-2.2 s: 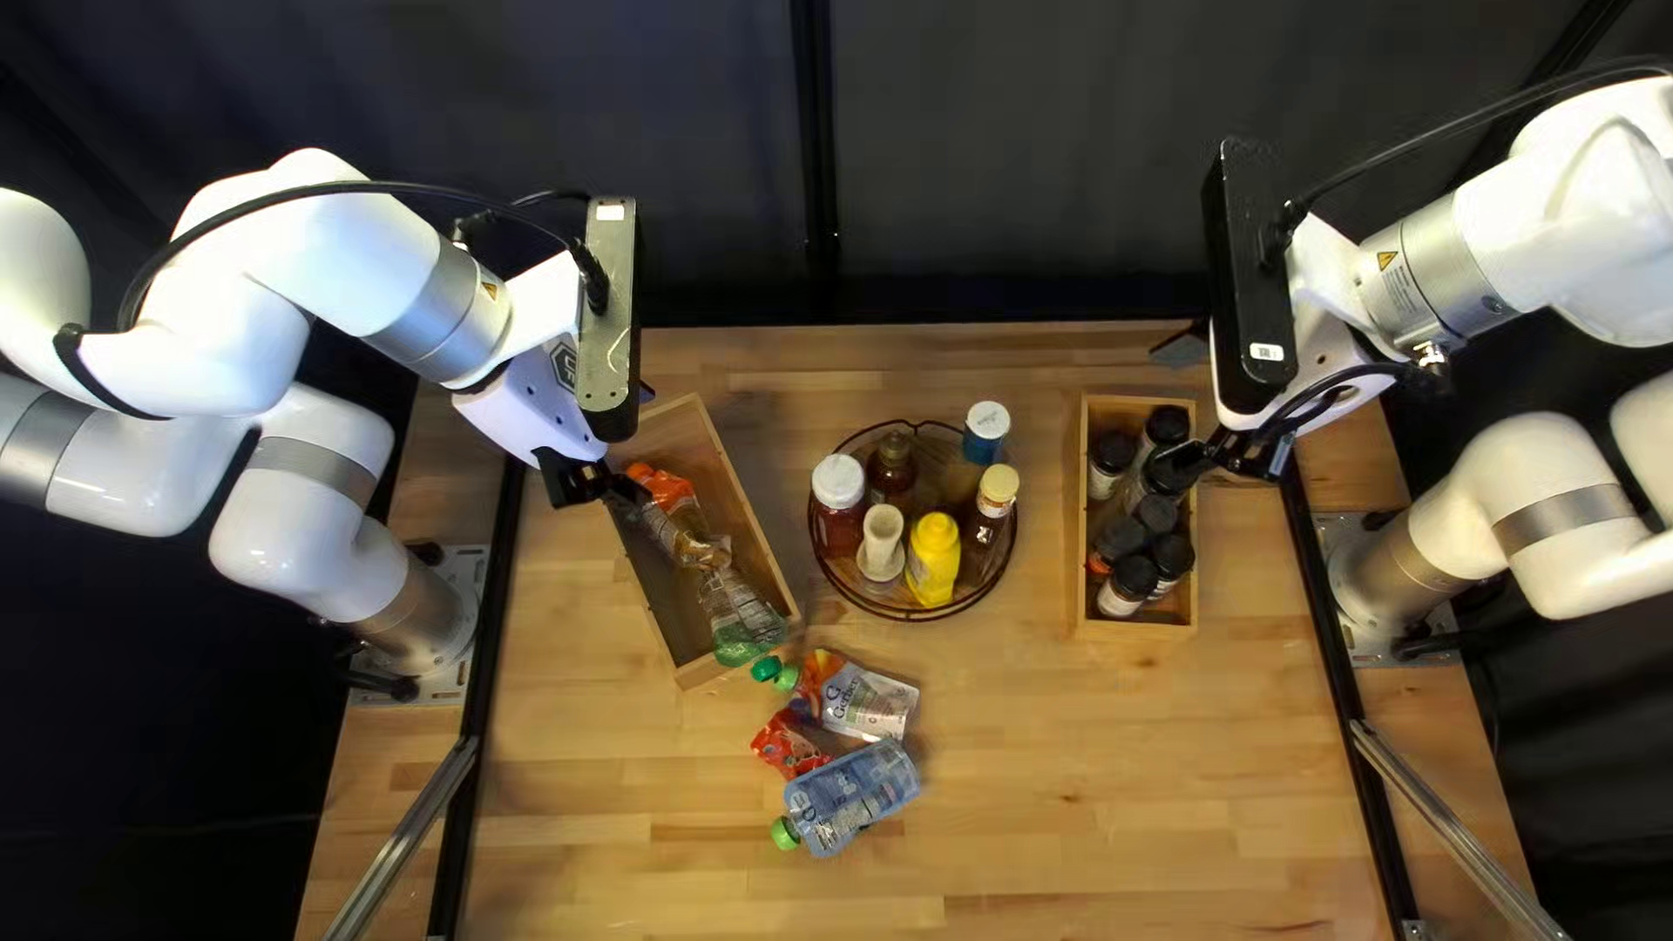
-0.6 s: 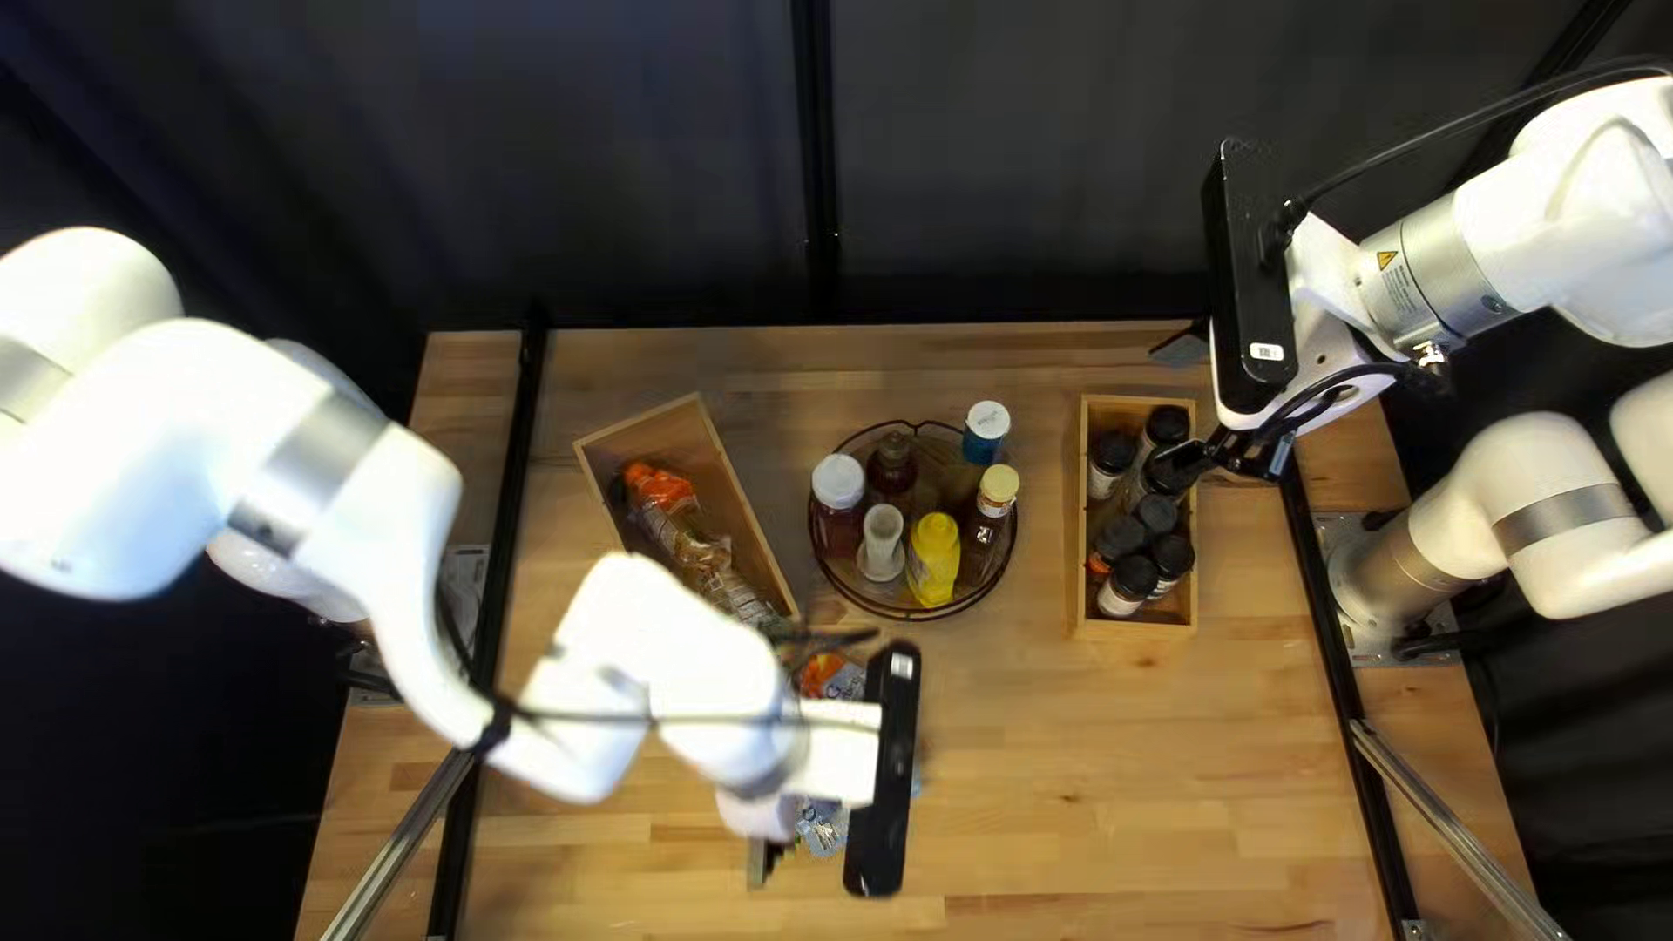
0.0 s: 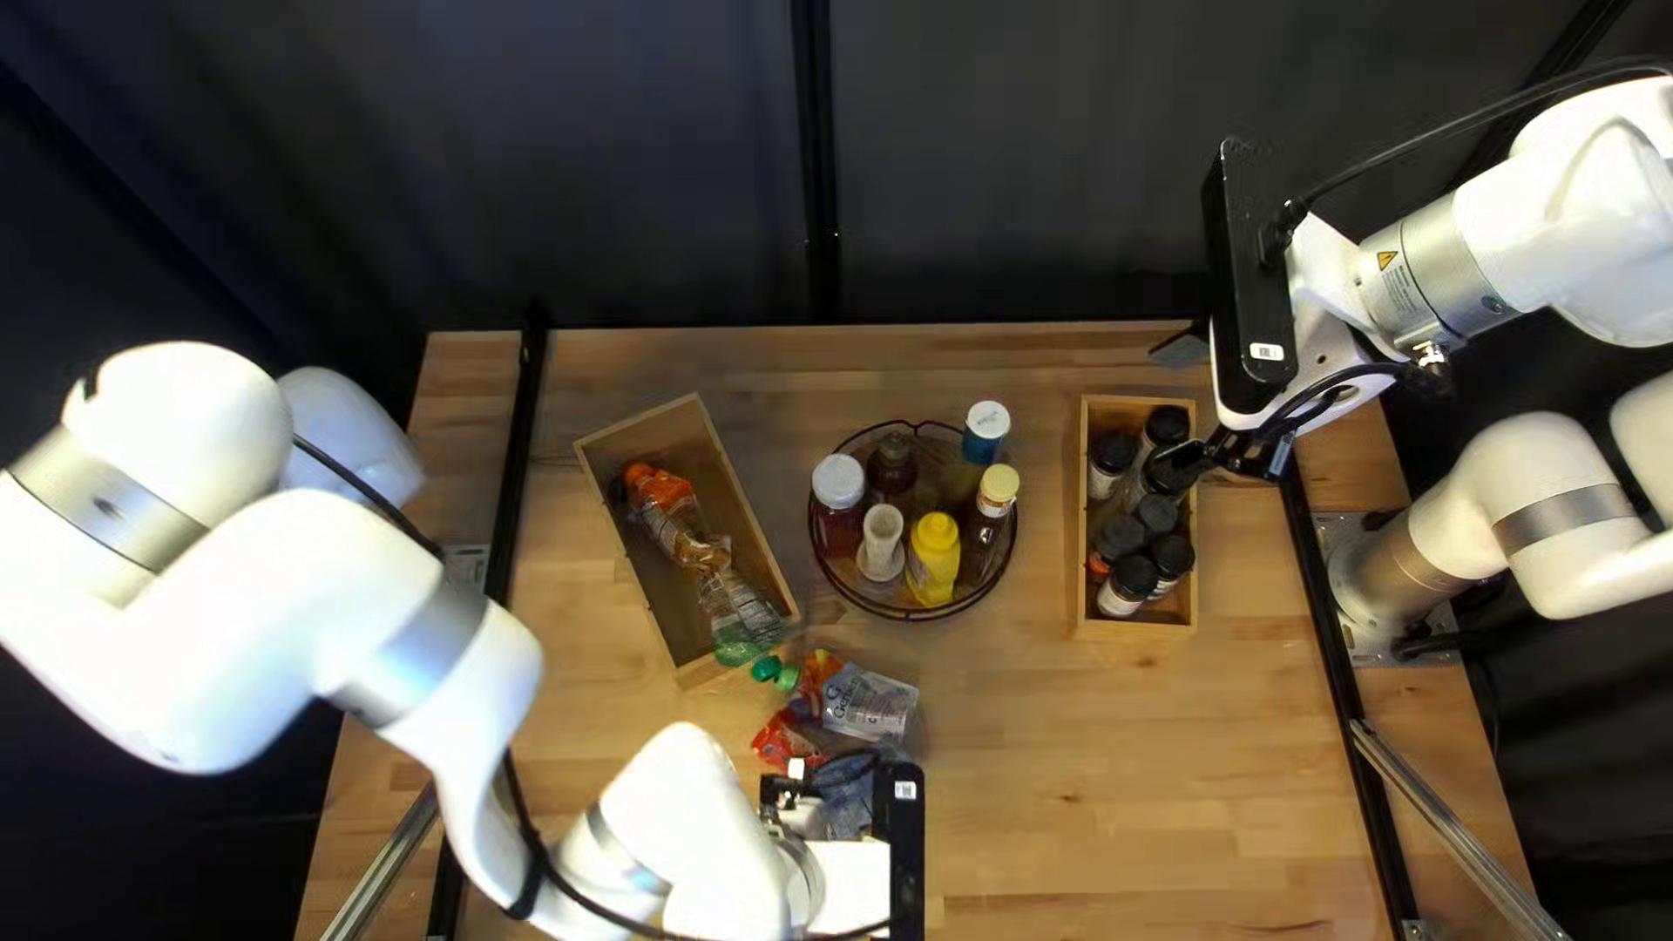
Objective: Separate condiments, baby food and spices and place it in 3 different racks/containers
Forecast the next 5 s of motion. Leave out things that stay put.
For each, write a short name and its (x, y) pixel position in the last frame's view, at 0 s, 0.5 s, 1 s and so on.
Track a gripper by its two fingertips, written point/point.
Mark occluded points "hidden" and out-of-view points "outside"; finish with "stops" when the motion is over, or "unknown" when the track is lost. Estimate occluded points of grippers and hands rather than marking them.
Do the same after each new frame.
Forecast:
blue baby food pouch: (847, 797) (847, 797) (845, 795) (836, 789) hidden (677, 810) (677, 810) (677, 810) (677, 810) (677, 810) (673, 717)
robot's left gripper: (815, 791)/(814, 894) (837, 790)/(841, 886) (837, 823)/(837, 823) (823, 788)/(823, 788) (774, 645)/(774, 645) (694, 493)/(725, 584) (723, 646)/(751, 745) (696, 766)/(746, 853) (688, 763)/(743, 834) (711, 786)/(711, 786) (725, 762)/(725, 762)

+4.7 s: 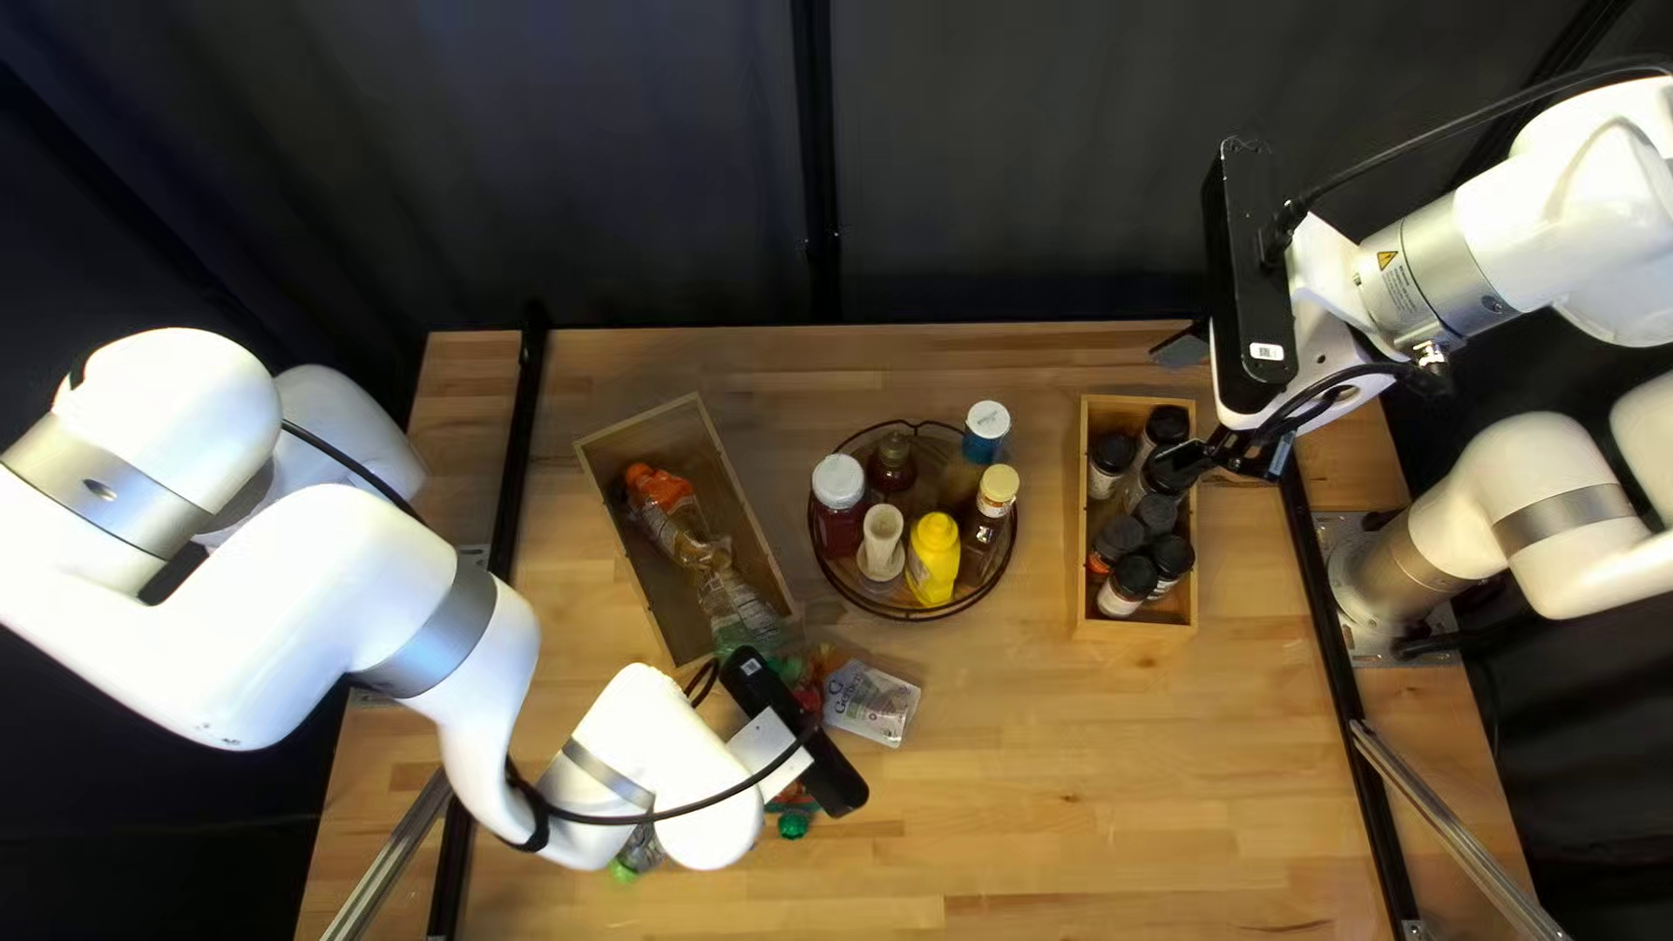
blue baby food pouch: (677, 810) (671, 664) (664, 518) (661, 500) (665, 500) (667, 499) (667, 499) (667, 499) (667, 499) (667, 499) hidden
robot's left gripper: (714, 788)/(714, 788) (732, 694)/(732, 694) (697, 480)/(697, 480) (648, 430)/(712, 475) (687, 492)/(749, 552) (772, 638)/(758, 731) (827, 711)/(761, 776) (824, 736)/(764, 773) (793, 754)/(793, 754) (792, 777)/(792, 777) (724, 613)/(724, 613)

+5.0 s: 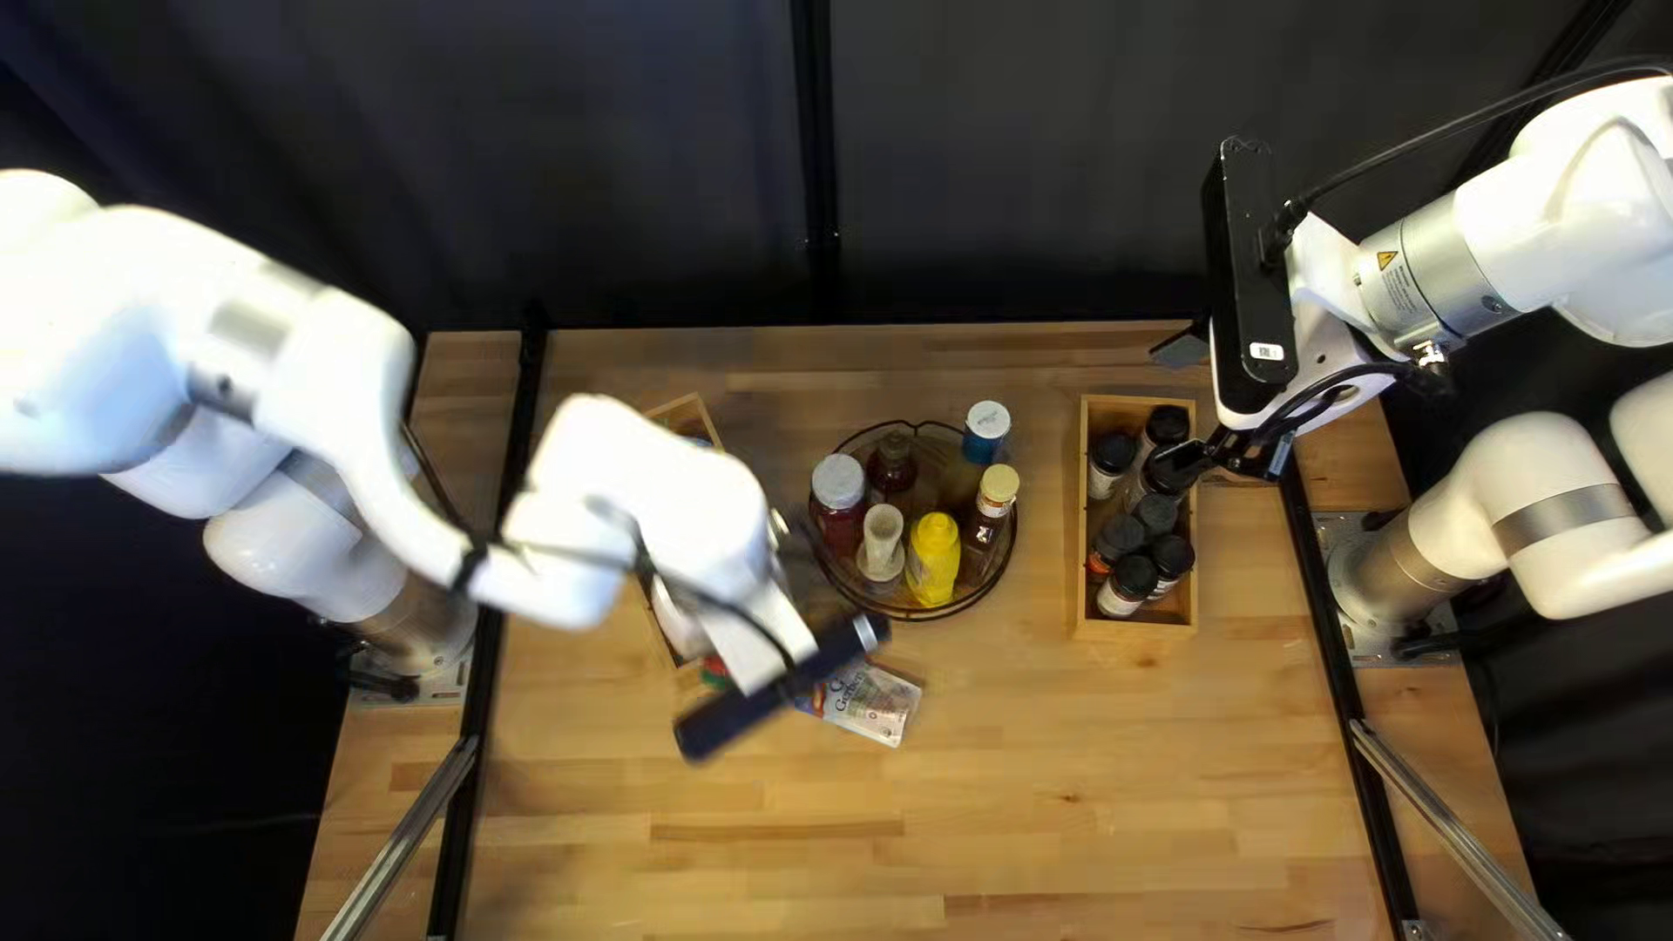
white and orange baby food pouch: (855, 695) (855, 695) (855, 695) (855, 695) (855, 695) (855, 695) (857, 697) (859, 699) (860, 700) hidden (711, 570)
robot's left gripper: (726, 617)/(726, 617) (676, 478)/(676, 478) (709, 469)/(656, 537) (785, 596)/(745, 683) (869, 669)/(835, 756) (902, 674)/(871, 756) (900, 710)/(899, 713) (898, 720)/(898, 720) (864, 695)/(839, 730) (719, 585)/(718, 585) (751, 553)/(687, 618)

